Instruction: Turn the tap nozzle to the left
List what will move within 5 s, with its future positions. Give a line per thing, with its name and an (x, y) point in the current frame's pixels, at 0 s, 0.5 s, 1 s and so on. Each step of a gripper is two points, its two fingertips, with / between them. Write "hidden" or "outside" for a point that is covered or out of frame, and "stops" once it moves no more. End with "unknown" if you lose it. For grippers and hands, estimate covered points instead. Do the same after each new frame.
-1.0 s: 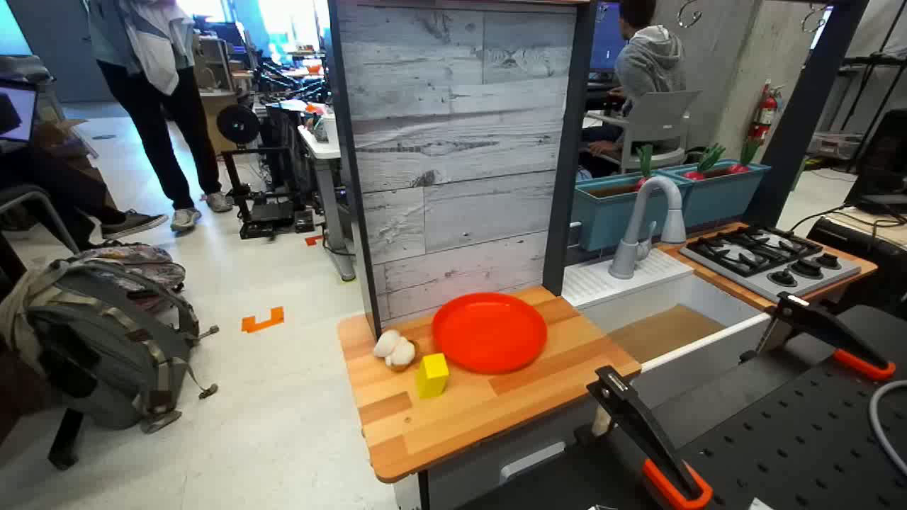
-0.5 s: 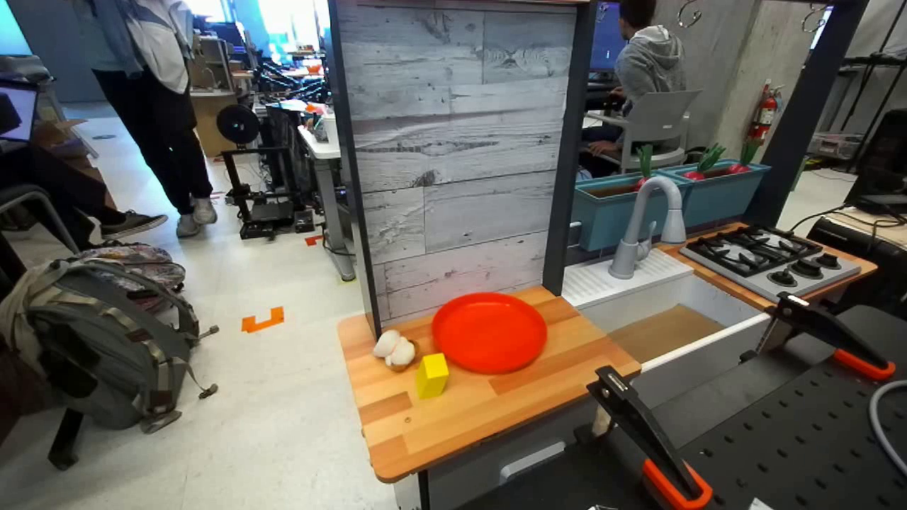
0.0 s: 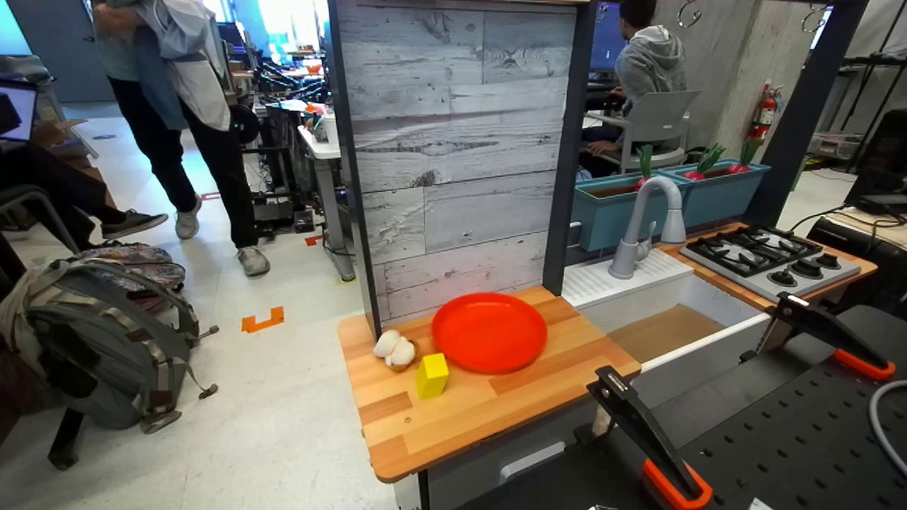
grey toy tap: (652, 221) (652, 221) (652, 221) (652, 221) (652, 221) (650, 221) (642, 223) (633, 223) stops
gripper: outside (860, 56)/(777, 49) (782, 131)/(714, 131) (729, 171)/(672, 173) (702, 192)/(653, 195) (682, 201)/(663, 202) (670, 205)/(656, 205) (641, 197)/(627, 192) (633, 195)/(621, 188) (640, 182)/(608, 164) (673, 143)/(620, 117)

